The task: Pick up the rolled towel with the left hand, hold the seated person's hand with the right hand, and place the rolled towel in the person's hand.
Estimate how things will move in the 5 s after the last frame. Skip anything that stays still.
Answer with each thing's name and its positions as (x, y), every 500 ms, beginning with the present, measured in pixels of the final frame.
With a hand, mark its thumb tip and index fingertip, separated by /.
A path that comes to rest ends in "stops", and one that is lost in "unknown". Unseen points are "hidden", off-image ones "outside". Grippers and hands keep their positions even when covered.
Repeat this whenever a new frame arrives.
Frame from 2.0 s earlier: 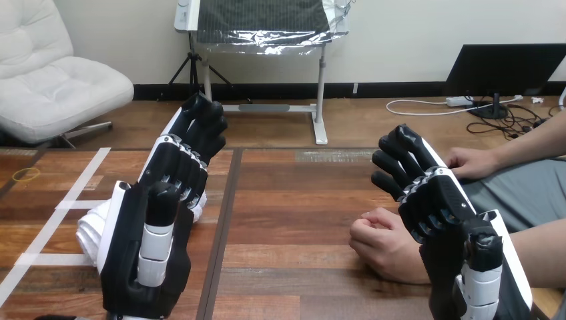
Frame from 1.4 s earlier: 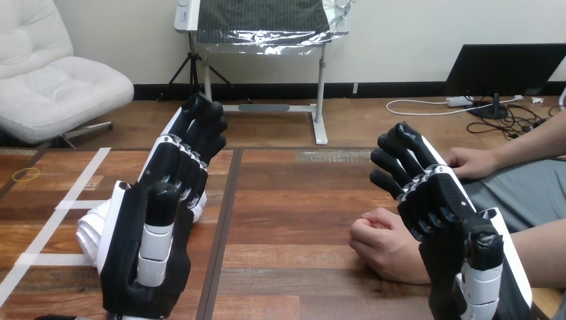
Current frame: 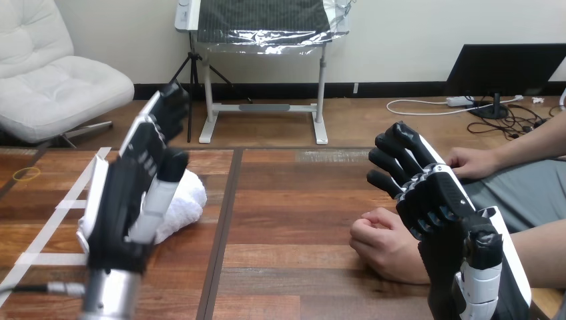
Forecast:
left robot hand: (180, 152)/(176, 83) (196, 131)/(171, 63) (212, 118)/(168, 48) (222, 132)/(173, 57) (218, 152)/(174, 83) (210, 178)/(168, 112) (197, 204)/(162, 136) (190, 214)/(157, 147) (189, 219)/(153, 159) (190, 225)/(152, 169) (192, 230)/(152, 179)

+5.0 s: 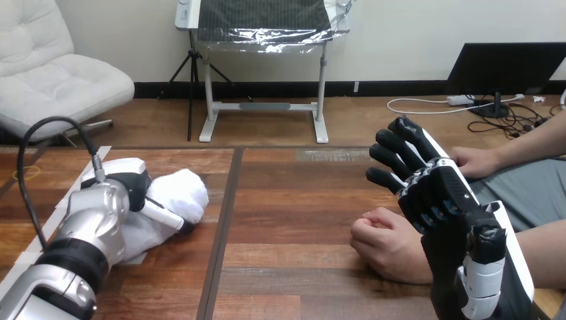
rolled white towel: (146, 217) (149, 222) (146, 220) (146, 220) (145, 219) (147, 218) (150, 215) (154, 213) (161, 212) (177, 215) (184, 221)
left robot hand: (192, 230)/(152, 179) (194, 226)/(152, 187) (191, 232)/(155, 189) (186, 238)/(156, 190) (181, 244)/(157, 191) (180, 243)/(159, 189) (182, 238)/(161, 184) (184, 233)/(164, 179) (199, 227)/(172, 173) (212, 223)/(180, 173) (222, 224)/(187, 176)
right robot hand: (486, 224)/(397, 118) (488, 223)/(400, 118) (489, 223)/(401, 118) (493, 223)/(405, 117) (498, 223)/(409, 116) (500, 223)/(412, 116) (501, 222)/(412, 116) (502, 222)/(413, 116) (502, 222)/(414, 116) (487, 220)/(402, 124) (468, 225)/(395, 138)

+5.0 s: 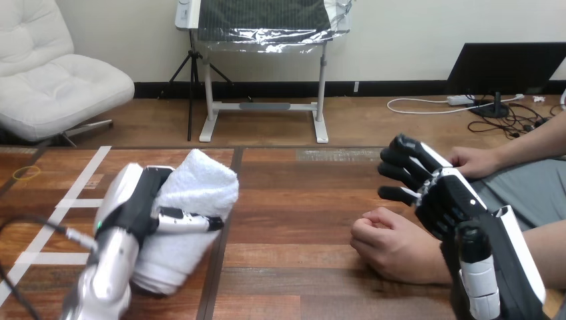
rolled white towel: (184, 221) (200, 232) (213, 237) (202, 209) (167, 160) (137, 120) (140, 122) (142, 123) stops
left robot hand: (222, 224)/(187, 176) (239, 229)/(196, 182) (254, 232)/(203, 185) (245, 205)/(180, 157) (217, 159)/(130, 110) (197, 123)/(85, 78) (203, 126)/(89, 78) (206, 128)/(92, 79) (206, 129)/(93, 80) stops
right robot hand: (468, 225)/(395, 138) (453, 225)/(391, 149) (434, 220)/(394, 149) (431, 205)/(409, 133) (436, 190)/(432, 113) (434, 196)/(440, 108) (437, 219)/(442, 133) (436, 243)/(439, 161) (433, 269)/(433, 190) (438, 273)/(435, 192) (445, 281)/(436, 199)

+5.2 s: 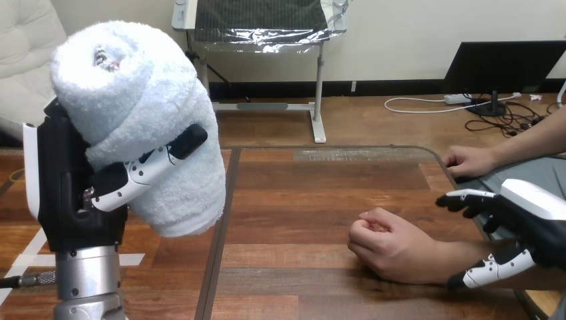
rolled white towel: (143, 128) (143, 128) (142, 130) (135, 130) (128, 129) (125, 129) (122, 129) (119, 129) (117, 129) (114, 128) (111, 128)
left robot hand: (204, 131)/(94, 85) (204, 131)/(94, 85) (203, 133)/(93, 87) (196, 131)/(85, 87) (188, 129)/(77, 87) (185, 128)/(74, 87) (182, 127)/(71, 88) (179, 126)/(68, 88) (177, 126)/(66, 88) (174, 126)/(62, 88) (172, 126)/(60, 88)
right robot hand: (448, 285)/(436, 202) (454, 291)/(435, 210) (460, 294)/(435, 214) (462, 300)/(437, 222) (465, 305)/(438, 231) (464, 309)/(440, 236) (463, 311)/(441, 239) (463, 309)/(442, 240) (462, 302)/(447, 240) (460, 297)/(454, 239) (459, 294)/(458, 239)

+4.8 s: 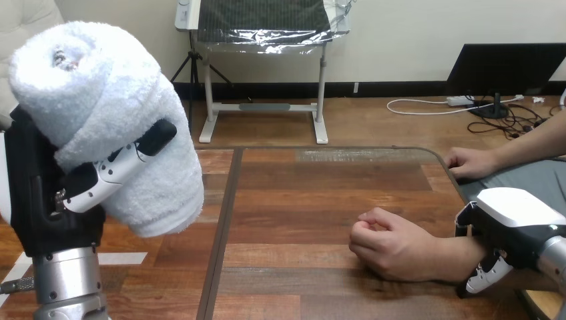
rolled white towel: (111, 128) (111, 128) (113, 129) (115, 129) (122, 128) (133, 131) (141, 132) (146, 124) (162, 115) (186, 112) (214, 114)
left robot hand: (172, 126)/(60, 88) (172, 126)/(60, 88) (174, 126)/(62, 89) (175, 126)/(64, 89) (181, 125)/(72, 87) (189, 127)/(85, 89) (195, 129)/(95, 89) (200, 121)/(102, 81) (214, 112)/(121, 72) (233, 108)/(148, 69) (255, 108)/(180, 71)
right robot hand: (459, 294)/(458, 239) (459, 294)/(459, 239) (460, 293)/(461, 238) (461, 293)/(463, 237) (461, 286)/(463, 232) (459, 272)/(460, 220) (455, 257)/(457, 204) (453, 246)/(455, 192) (451, 239)/(454, 185) (448, 233)/(451, 178) (441, 226)/(446, 171)
human hand on the left: (359, 217)/(371, 230) (362, 215)/(371, 226) (363, 213)/(370, 224) (363, 211)/(369, 222) (361, 204)/(355, 215) (358, 189)/(342, 203) (354, 169)/(327, 191) (352, 157)/(322, 184) (350, 150)/(318, 182) (345, 143)/(311, 183) (337, 135)/(304, 184)

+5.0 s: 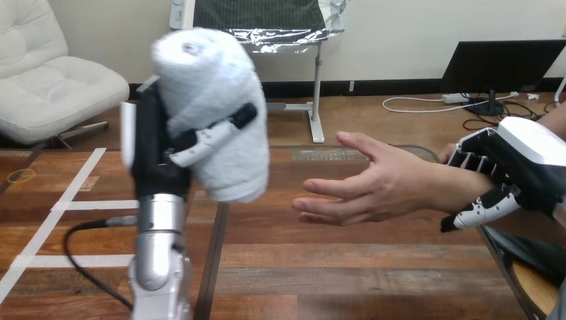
rolled white towel: (214, 114) (243, 127) (267, 139) (280, 142) (281, 145) (281, 147) (284, 146) (293, 136) (302, 125) (308, 118) (311, 114)
left robot hand: (255, 108)/(180, 71) (280, 118)/(213, 85) (302, 128)/(239, 100) (316, 132)/(254, 104) (318, 134)/(255, 107) (318, 135)/(255, 109) (321, 135)/(258, 108) (328, 127)/(268, 100) (329, 114)/(276, 89) (303, 92)/(277, 72) (266, 75)/(277, 55)
right robot hand: (441, 226)/(446, 171) (432, 221)/(438, 165) (420, 217)/(426, 163) (412, 215)/(417, 162) (408, 214)/(413, 162) (406, 214)/(411, 163) (407, 215)/(413, 164) (404, 215)/(412, 162) (400, 212)/(410, 157) (398, 197)/(403, 141) (398, 185)/(400, 126)
human hand on the left: (337, 135)/(304, 184) (324, 135)/(290, 183) (314, 147)/(272, 186) (314, 150)/(268, 181) (313, 152)/(266, 181) (313, 154)/(268, 182) (316, 154)/(272, 182) (322, 150)/(279, 176) (328, 145)/(286, 169) (333, 141)/(287, 161) (334, 139)/(287, 156)

